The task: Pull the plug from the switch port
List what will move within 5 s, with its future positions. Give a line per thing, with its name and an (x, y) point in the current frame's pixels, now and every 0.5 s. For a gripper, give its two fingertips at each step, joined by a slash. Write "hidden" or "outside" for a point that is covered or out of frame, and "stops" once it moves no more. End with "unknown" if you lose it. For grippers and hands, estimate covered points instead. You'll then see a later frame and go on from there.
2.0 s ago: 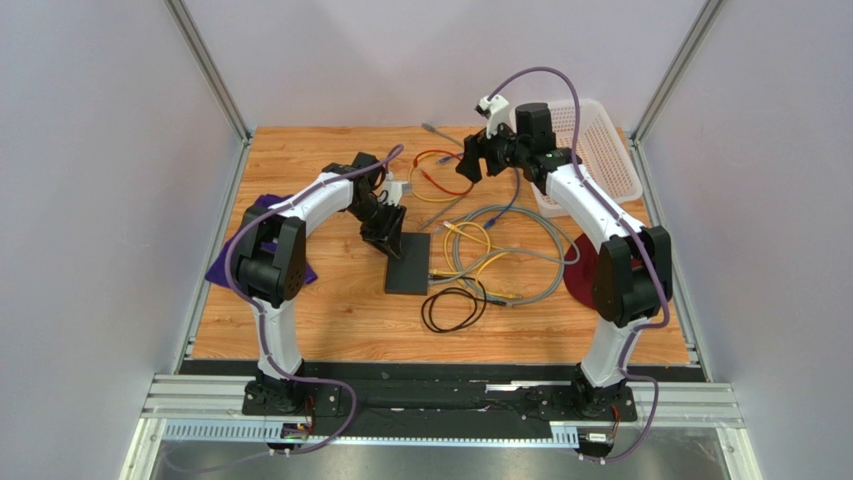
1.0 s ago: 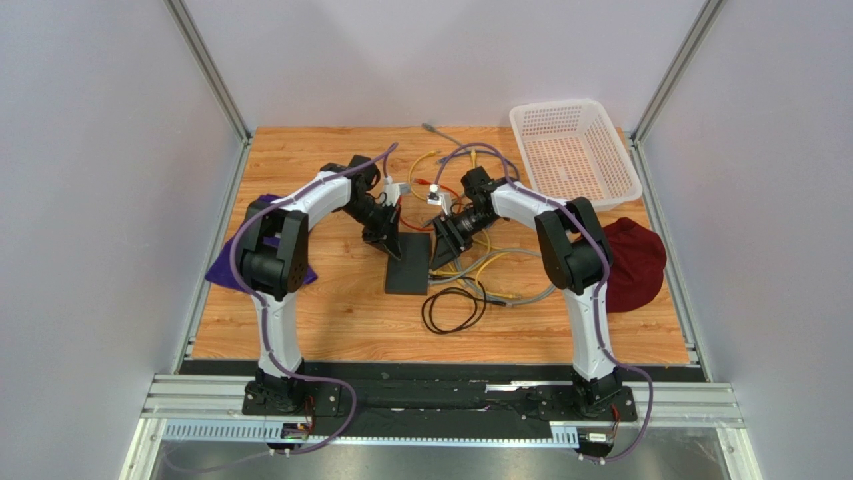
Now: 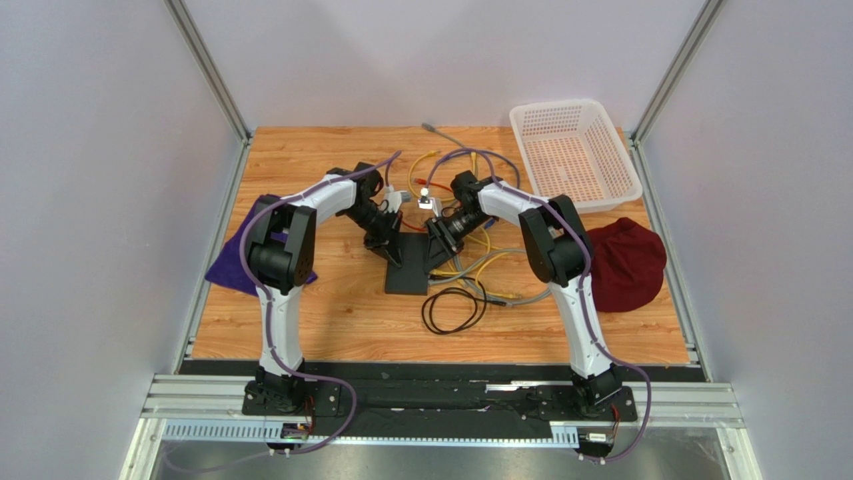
yellow network cable: (468, 252) (468, 252) (468, 252) (468, 252) (470, 249) (476, 235) (457, 194) (476, 194) (485, 195) stops
robot's left gripper: (401, 265)/(401, 265) (400, 265)/(400, 265) (400, 265)/(400, 265) (400, 265)/(400, 265) (400, 264)/(400, 264) (399, 264)/(399, 264) (392, 260)/(392, 260) (393, 250)/(395, 250) (391, 232)/(402, 234) (391, 207)/(391, 207) (396, 257)/(396, 257)
robot's right gripper: (426, 271)/(430, 270) (430, 276)/(432, 275) (430, 275)/(431, 275) (432, 274)/(433, 274) (442, 273)/(443, 273) (456, 242)/(456, 241) (466, 182)/(466, 180) (445, 181)/(464, 159) (435, 203)/(454, 190) (436, 240)/(450, 232) (435, 265)/(444, 259)

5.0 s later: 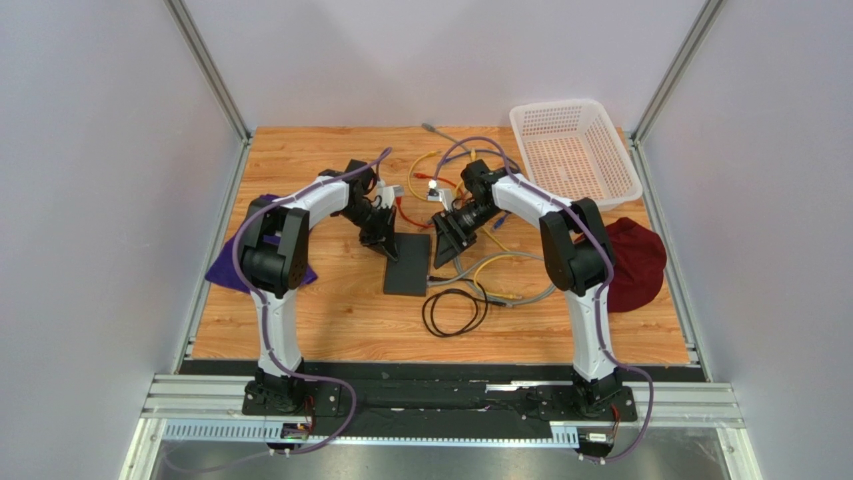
coiled black cable: (456, 309) (456, 309) (456, 309) (456, 309) (456, 309) (457, 312) (458, 312) (458, 312) (458, 312) (481, 283) (503, 256)
robot's right gripper: (435, 267)/(444, 261) (428, 279)/(435, 275) (427, 280)/(431, 278) (429, 280)/(431, 279) (433, 278)/(434, 278) (439, 277)/(440, 276) (443, 267)/(451, 252) (499, 341)/(483, 309) (481, 340)/(463, 322) (493, 302)/(493, 302) (520, 290)/(520, 290)

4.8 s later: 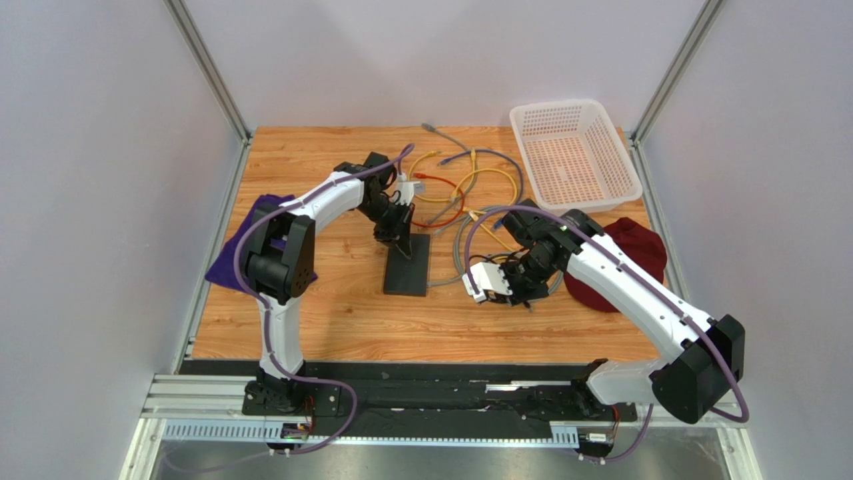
coiled black cable: (509, 277) (491, 211) (466, 179) (444, 188) (439, 193) stops
robot's left gripper: (411, 257)/(411, 257) (410, 261)/(410, 261) (405, 257)/(405, 257) (396, 254)/(396, 254) (394, 264)/(396, 264) (401, 279)/(401, 279) (399, 278)/(399, 278) (397, 278)/(397, 278) (393, 288)/(393, 288) stops
robot's right gripper: (514, 301)/(514, 301) (514, 254)/(514, 254) (460, 179)/(460, 179) (438, 184)/(459, 163) (440, 258)/(450, 246) (432, 277)/(439, 269) (429, 281)/(436, 276) (427, 283)/(432, 279) stops

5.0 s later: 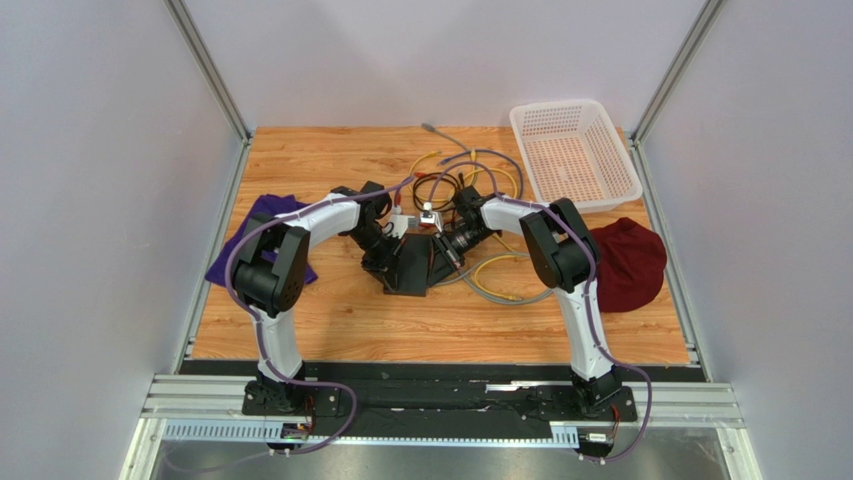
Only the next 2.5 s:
robot's left gripper: (395, 289)/(395, 289) (395, 289)/(395, 289) (395, 289)/(395, 289) (395, 289)/(395, 289) (391, 277)/(391, 277) (371, 256)/(375, 257)
robot's right gripper: (428, 285)/(429, 285) (430, 284)/(431, 284) (437, 287)/(438, 286) (446, 279)/(446, 278) (456, 141)/(456, 140) (438, 141)/(464, 127)

